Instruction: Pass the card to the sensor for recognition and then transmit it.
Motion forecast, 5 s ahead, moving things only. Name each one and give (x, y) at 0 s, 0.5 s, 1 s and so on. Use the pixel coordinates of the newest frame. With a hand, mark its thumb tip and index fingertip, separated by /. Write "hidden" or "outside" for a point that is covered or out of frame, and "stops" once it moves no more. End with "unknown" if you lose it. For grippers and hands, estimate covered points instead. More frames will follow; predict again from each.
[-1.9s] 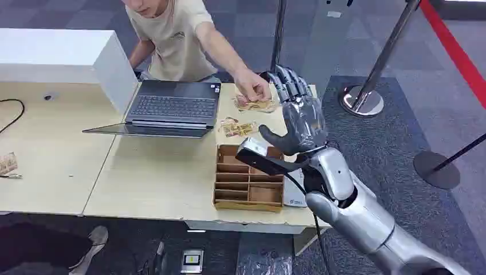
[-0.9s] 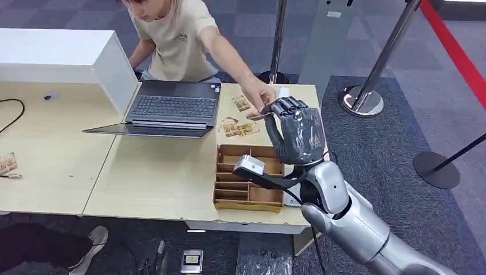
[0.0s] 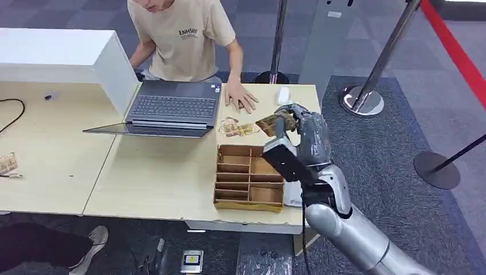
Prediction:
yellow patterned card: (273, 124) (308, 154) (322, 172) (322, 181) (323, 191) (323, 192) (323, 185) (317, 179) (307, 186) (303, 190) (303, 177)
black smartphone: (140, 76) (139, 74) (139, 74) (139, 76) (140, 77) (147, 79) (153, 80) stops
five-fingered robot hand: (279, 118)/(277, 112) (315, 149)/(317, 145) (329, 168)/(332, 164) (328, 177)/(332, 173) (328, 187)/(332, 183) (327, 189)/(332, 185) (328, 183)/(332, 179) (323, 176)/(328, 172) (314, 181)/(318, 178) (309, 185)/(314, 181) (309, 172)/(312, 167)
human hand on the right: (227, 105)/(238, 110) (224, 115)/(232, 122) outside outside outside outside outside outside outside (202, 69)/(202, 76) (236, 116)/(244, 126)
human hand on the left: (137, 72)/(135, 76) (138, 71)/(135, 76) (139, 71)/(135, 77) (140, 73)/(136, 78) (141, 75)/(136, 79) (149, 77)/(143, 80) (156, 77)/(149, 80) stops

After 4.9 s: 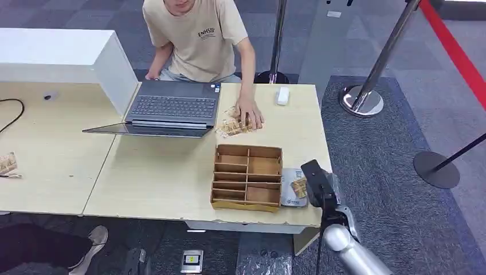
yellow patterned card: (305, 186) (296, 139) (286, 98) (272, 73) (252, 107) (248, 125) (250, 129) stops
five-fingered robot hand: (310, 182)/(314, 178) (305, 133)/(305, 126) (291, 94)/(290, 86) (274, 73)/(274, 59) (257, 105)/(273, 73) (259, 134)/(289, 92) (265, 176)/(283, 137) (272, 182)/(273, 163) (264, 181)/(267, 159) (257, 180)/(261, 156) (250, 181)/(255, 155)
human hand on the right: (235, 117)/(243, 126) (241, 114)/(247, 123) (257, 85)/(263, 98) (266, 70)/(273, 83) (253, 102)/(262, 104) (244, 113)/(250, 117) (233, 114)/(237, 122) (229, 115)/(233, 123) (231, 115)/(235, 122) (233, 114)/(237, 121) (235, 114)/(239, 121)

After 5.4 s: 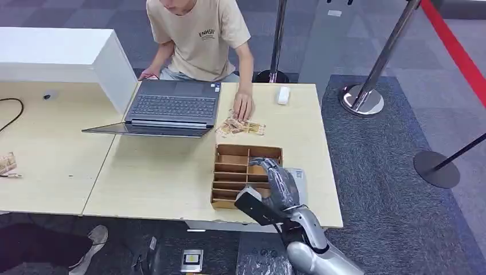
brown compartment organizer: (247, 178) (247, 178) (244, 188) (243, 192) (243, 189) (245, 185) (247, 180) (249, 175) stops
black smartphone: (150, 79) (65, 34) (8, 26) (2, 33) stops
five-fingered robot hand: (248, 187)/(251, 162) (251, 190)/(252, 174) (254, 187)/(255, 178) (256, 182)/(256, 174) (257, 176)/(256, 168) (256, 152)/(255, 144) (255, 116)/(254, 109) (254, 80)/(252, 74) (254, 69)/(252, 62) (254, 78)/(251, 72) (254, 82)/(252, 76)
human hand on the right: (235, 113)/(239, 121) (235, 114)/(239, 121) (234, 114)/(239, 122) (233, 115)/(238, 122) (231, 115)/(237, 122) (230, 118)/(234, 125) (228, 122)/(230, 130) (226, 127)/(226, 136) (238, 117)/(234, 125) (251, 117)/(247, 125) (257, 107)/(260, 113)
human hand on the left: (155, 76)/(141, 79) (62, 30)/(61, 35) (8, 21)/(6, 26) (45, 39)/(40, 45) (112, 62)/(108, 66) (144, 72)/(139, 75) (151, 73)/(146, 77) (159, 74)/(153, 78) stops

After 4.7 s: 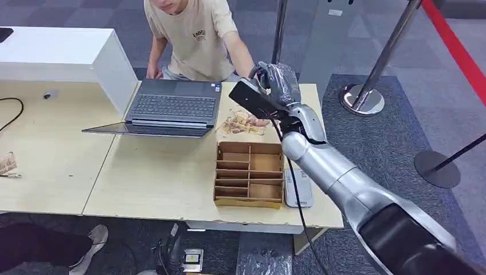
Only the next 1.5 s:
five-fingered robot hand: (254, 80)/(251, 74) (254, 84)/(252, 78) (260, 89)/(263, 83) (264, 87)/(268, 69)
human hand on the right: (254, 116)/(251, 122) (259, 101)/(266, 107) (245, 114)/(248, 120) (245, 106)/(245, 114)

